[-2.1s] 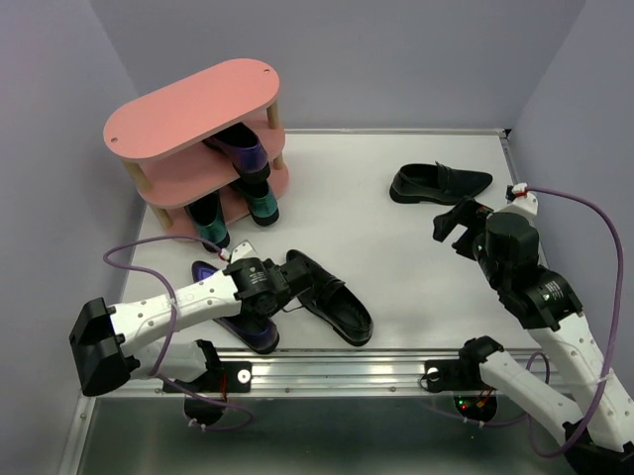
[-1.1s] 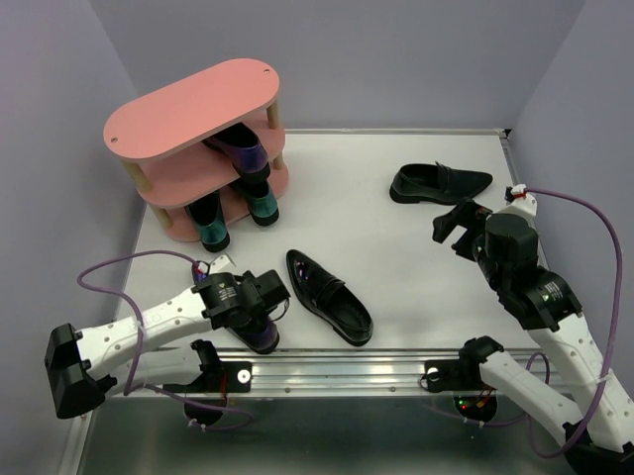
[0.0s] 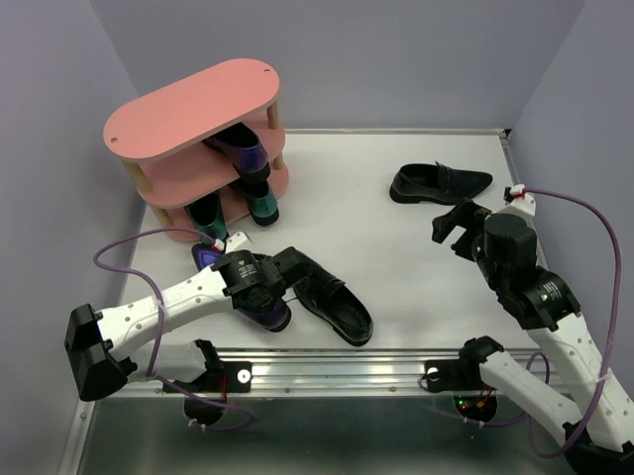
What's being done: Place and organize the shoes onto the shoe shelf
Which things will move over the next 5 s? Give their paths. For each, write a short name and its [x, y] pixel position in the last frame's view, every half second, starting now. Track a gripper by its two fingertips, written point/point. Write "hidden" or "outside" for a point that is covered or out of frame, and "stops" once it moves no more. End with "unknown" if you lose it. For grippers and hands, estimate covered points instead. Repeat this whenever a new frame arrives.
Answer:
purple loafer: [241, 287] [245, 267] [242, 234] [217, 207] [201, 192] [191, 179] [189, 172] [190, 165] [191, 162] stops
robot's left gripper: [274, 291]/[274, 291] [279, 273]/[279, 273] [283, 239]/[283, 239] [260, 218]/[260, 218] [241, 200]/[241, 200] [228, 189]/[228, 189] [225, 178]/[225, 178] [221, 168]/[221, 168] [221, 167]/[221, 167] [211, 163]/[230, 159] [211, 178]/[232, 173]

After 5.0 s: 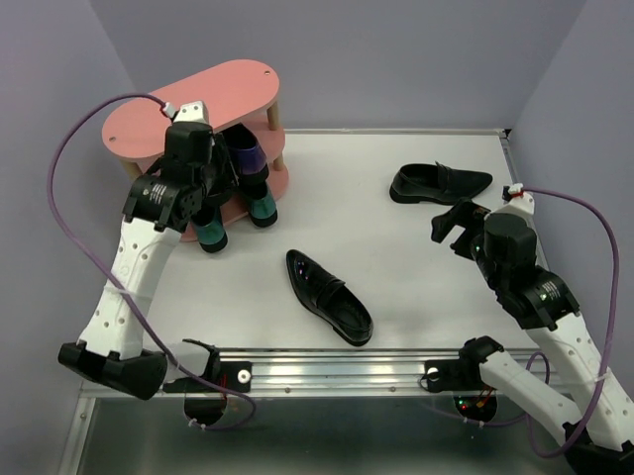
black loafer: [330, 298] [330, 298] [330, 298] [332, 298] [352, 272] [343, 255] [343, 258] [348, 260] [332, 165] [267, 96] [194, 77]
robot's left gripper: [211, 178]/[232, 173] [303, 251]/[320, 250] [320, 306]/[341, 297] [329, 319]/[330, 318] [344, 277]/[344, 277] [324, 265]/[334, 266] [323, 276]/[341, 278] [326, 276]/[326, 276] [311, 186]/[311, 186] [267, 146]/[267, 146] [177, 133]/[177, 133]
robot's right gripper: [435, 218]/[469, 231] [434, 218]/[468, 231] [435, 218]/[470, 230] [435, 218]/[469, 231] [435, 218]/[470, 230] [439, 217]/[474, 230] [439, 218]/[474, 231] [439, 218]/[474, 231] [441, 219]/[476, 232] [449, 217]/[484, 232] [448, 217]/[482, 232]

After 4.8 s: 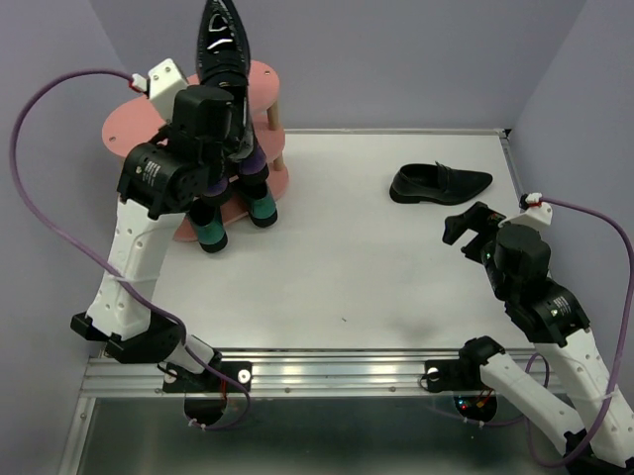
black loafer: [226, 77] [158, 77] [160, 82] [159, 85] [157, 90] [161, 114] stops
black loafer: [439, 184] [439, 184] [439, 184] [439, 184] [439, 184] [439, 184] [439, 184] [439, 184] [439, 184] [428, 177] [402, 184]
robot's left gripper: [214, 135]/[214, 135] [157, 135]/[157, 135] [156, 141]/[156, 141] [154, 143]/[154, 143] [152, 142]/[154, 140] [141, 130]/[159, 109] [127, 106]/[154, 82] [237, 115]/[270, 106] [277, 158]/[309, 157] [261, 165]/[293, 163] [278, 171]/[309, 168]
robot's right gripper: [448, 217]/[483, 232] [448, 217]/[482, 232] [447, 217]/[482, 232] [448, 217]/[482, 232] [448, 217]/[483, 232] [448, 217]/[483, 232] [437, 219]/[472, 232] [416, 200]/[448, 217] [419, 179]/[439, 204] [415, 180]/[425, 197] [414, 197]/[415, 197]

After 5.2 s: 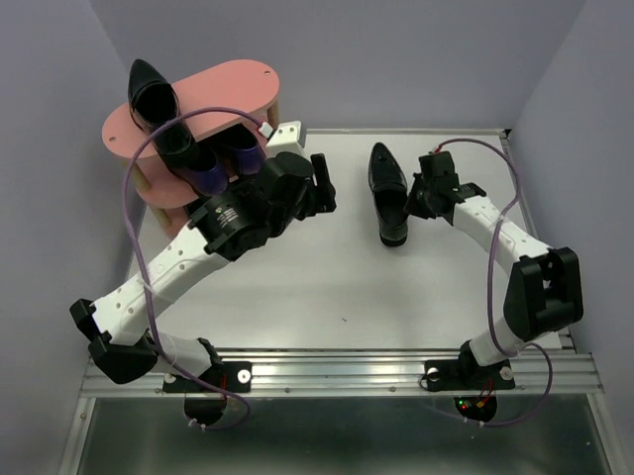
black loafer: [388, 194] [367, 230] [367, 230] [367, 230] [329, 167] [284, 94] [239, 63] [216, 64] [202, 66] [202, 69] [208, 80]
robot's left gripper: [306, 193]/[334, 190] [336, 230]/[361, 225] [346, 247]/[370, 242] [359, 249]/[366, 248] [356, 231]/[356, 231] [310, 129]/[310, 129] [226, 103]/[226, 103] [197, 101]/[197, 101] [200, 106]/[200, 106] [199, 105]/[199, 105] [187, 95]/[200, 82]
robot's right gripper: [403, 210]/[403, 211] [380, 229]/[409, 234] [421, 198]/[456, 211] [438, 212]/[474, 227] [442, 213]/[477, 230] [457, 209]/[491, 229] stops

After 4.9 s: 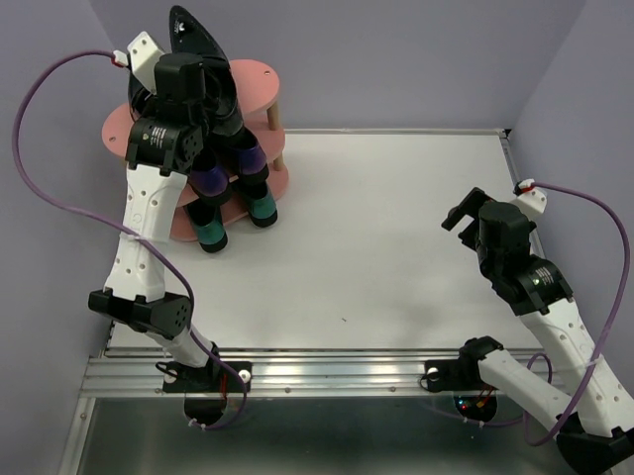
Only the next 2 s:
black loafer: [206, 75] [214, 91] stops
robot's left gripper: [194, 102]/[200, 97] [180, 77]/[195, 62] [177, 62]/[200, 52] [293, 143]/[315, 149] [367, 235]/[385, 246]
robot's right gripper: [453, 210]/[487, 229] [453, 210]/[487, 229] [444, 213]/[480, 229] stops

